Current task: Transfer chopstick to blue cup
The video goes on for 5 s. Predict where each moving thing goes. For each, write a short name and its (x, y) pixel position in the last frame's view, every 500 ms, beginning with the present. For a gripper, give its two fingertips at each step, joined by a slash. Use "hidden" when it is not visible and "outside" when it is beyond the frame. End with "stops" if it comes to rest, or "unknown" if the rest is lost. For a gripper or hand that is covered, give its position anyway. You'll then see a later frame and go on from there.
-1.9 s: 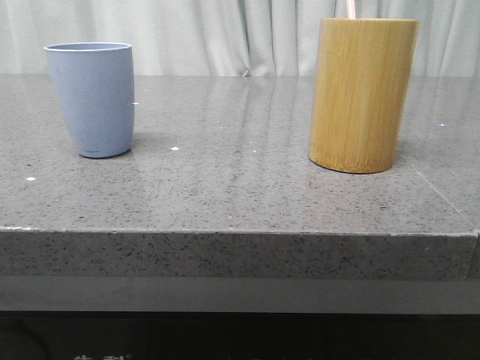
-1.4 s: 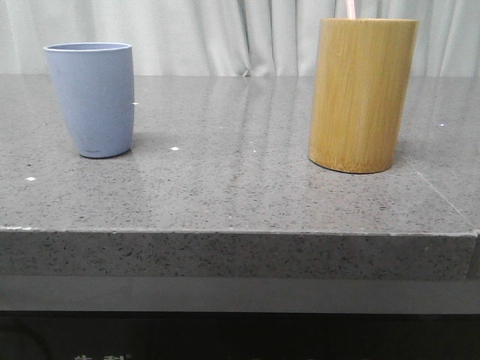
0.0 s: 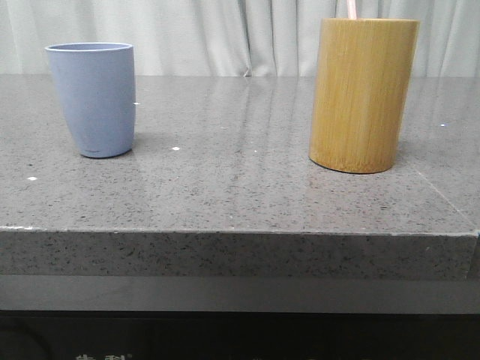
blue cup: (95, 99) (95, 99) (95, 99) (95, 99) (95, 99) (95, 99) (95, 99) (135, 76) (220, 80) (241, 106) (241, 106)
black gripper: outside outside outside outside outside (103, 65)/(159, 71) (123, 91)/(143, 99) (157, 72)/(175, 77) (246, 75)/(263, 79) (249, 74)/(279, 80) outside

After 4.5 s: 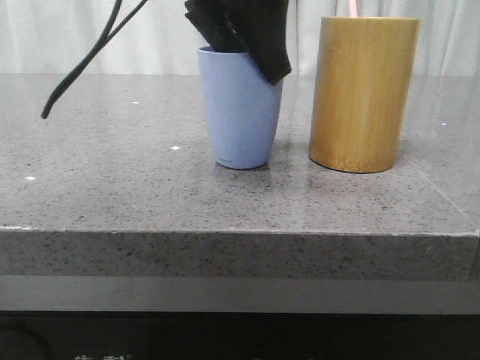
pink chopstick: (353, 27) (353, 27) (353, 27) (353, 27) (353, 27) (353, 27) (355, 25) (362, 15) hidden (239, 30) (221, 37)

